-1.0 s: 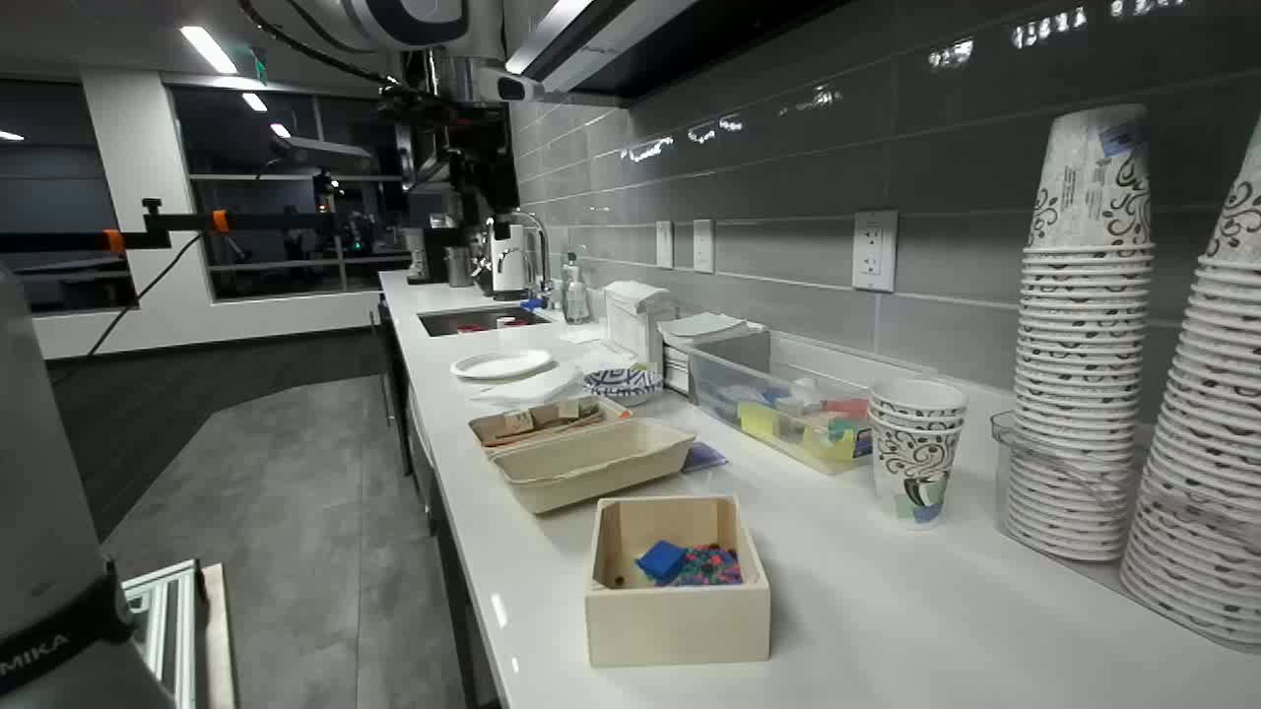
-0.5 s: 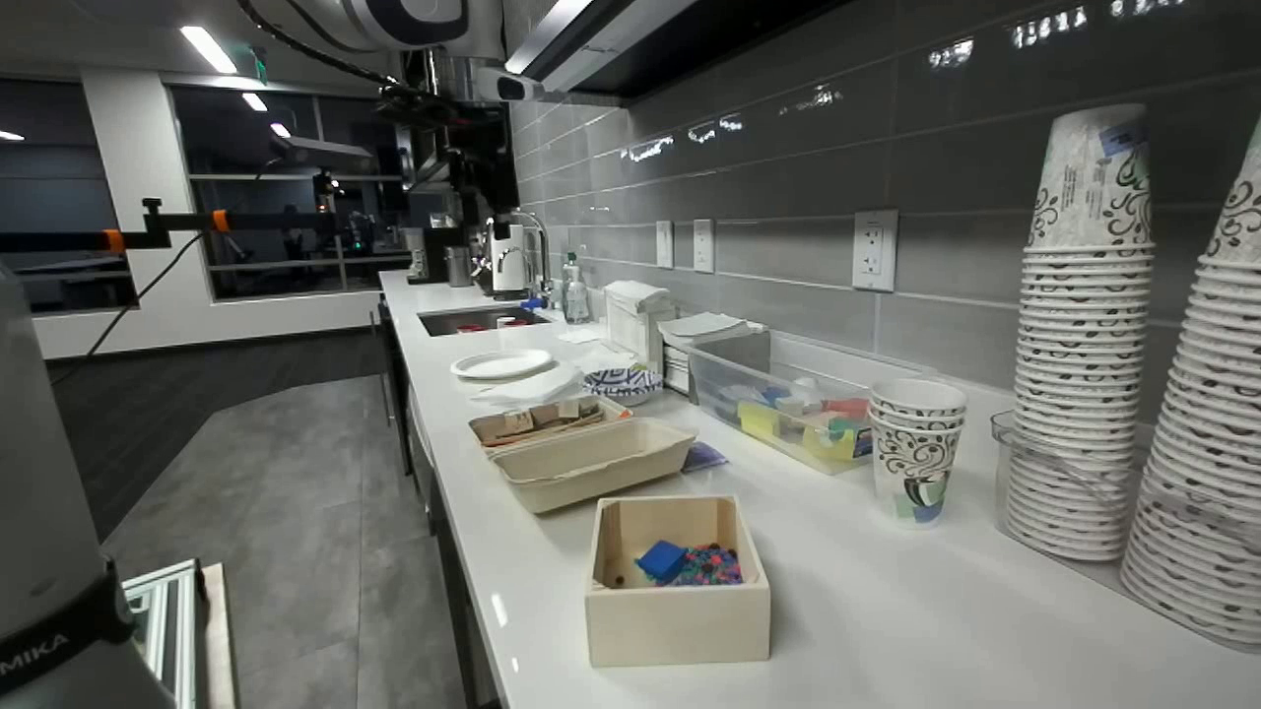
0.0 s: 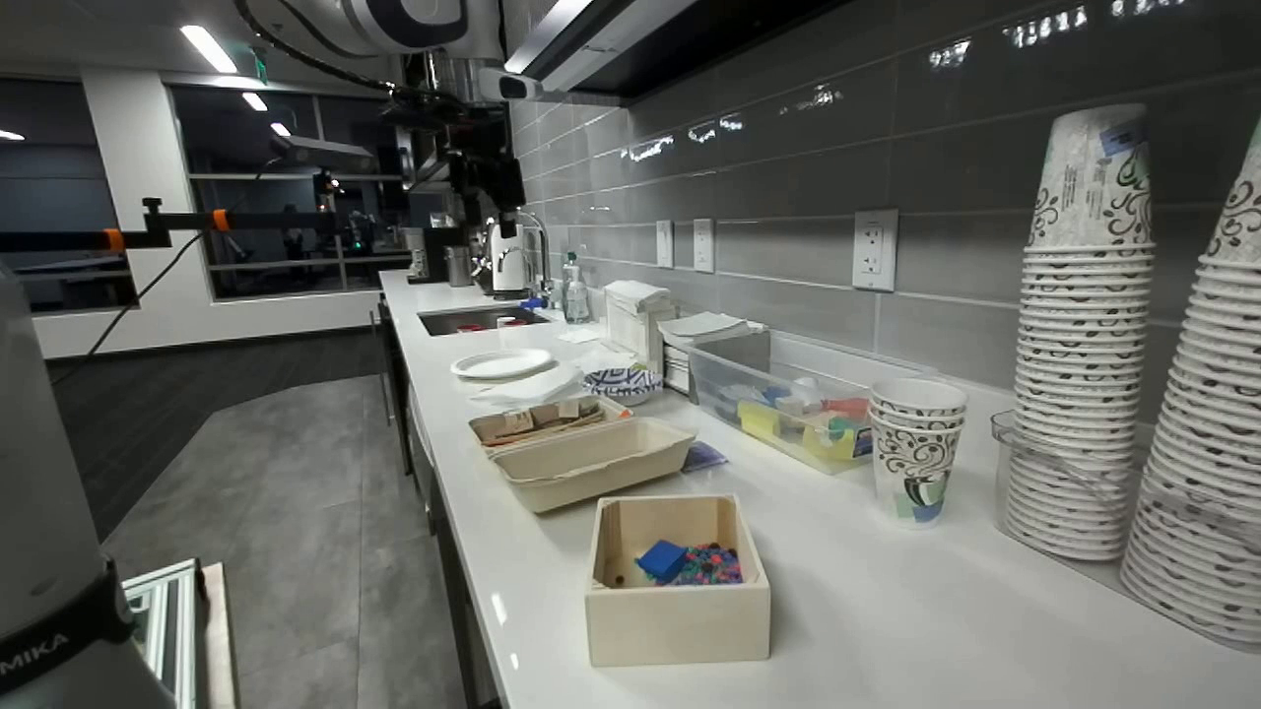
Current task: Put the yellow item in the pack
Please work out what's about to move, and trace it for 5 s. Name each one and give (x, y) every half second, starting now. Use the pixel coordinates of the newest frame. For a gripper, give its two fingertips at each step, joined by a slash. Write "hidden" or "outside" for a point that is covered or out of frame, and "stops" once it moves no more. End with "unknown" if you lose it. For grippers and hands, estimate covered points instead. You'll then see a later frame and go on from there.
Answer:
gripper: (510, 237)/(478, 227) (551, 275)/(506, 274) (615, 293)/(566, 299) (624, 296)/(580, 306) (636, 315)/(594, 325) (637, 313)/(596, 323) (642, 322)/(602, 332) (643, 346)/(603, 355) (646, 359)/(607, 367) (648, 366)/(614, 373) (635, 368)/(619, 371)

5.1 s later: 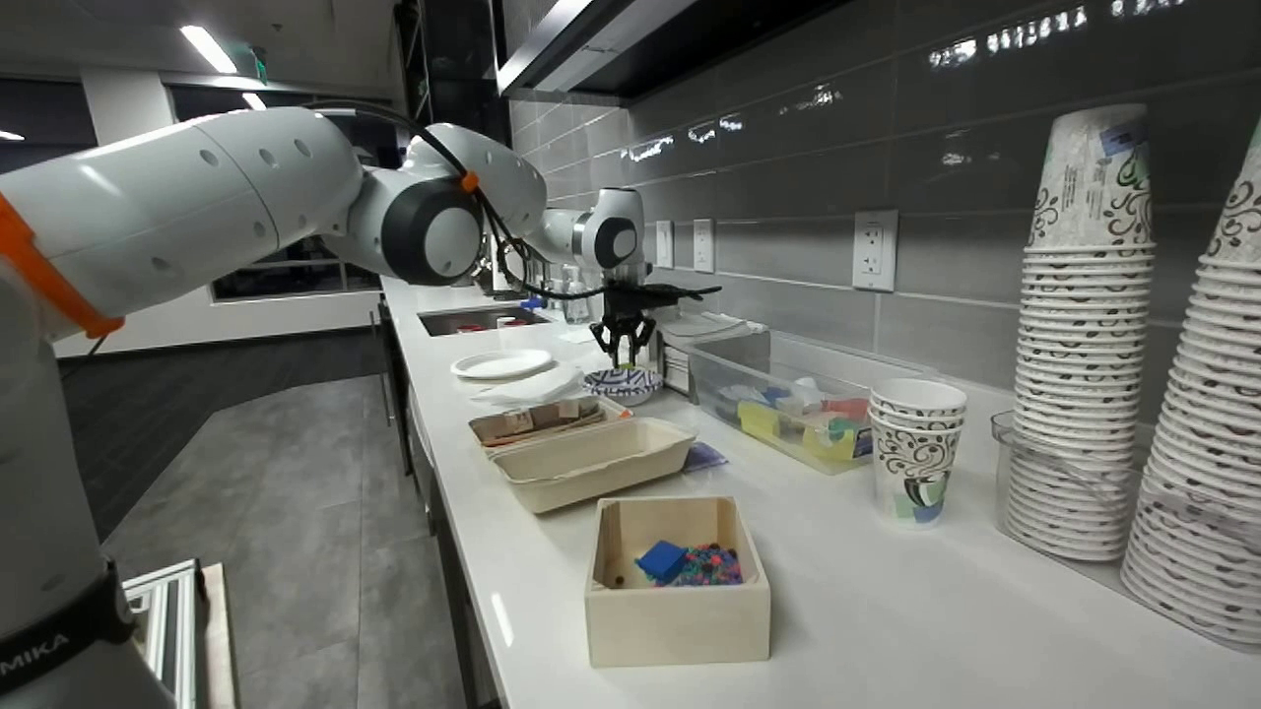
small yellow block: (623, 366) (610, 346) (598, 325) (581, 331) (560, 355) (549, 368) (547, 373) (543, 392) (538, 407) (533, 417) (530, 427)
gripper: (633, 365)/(619, 367) (620, 327)/(607, 329) (608, 317)/(594, 317) (594, 321)/(578, 320) (570, 347)/(552, 344) (561, 369)/(541, 366) (566, 368)/(547, 365) (570, 391)/(550, 388) (552, 410)/(532, 404) (554, 413)/(530, 406) (575, 384)/(528, 371)

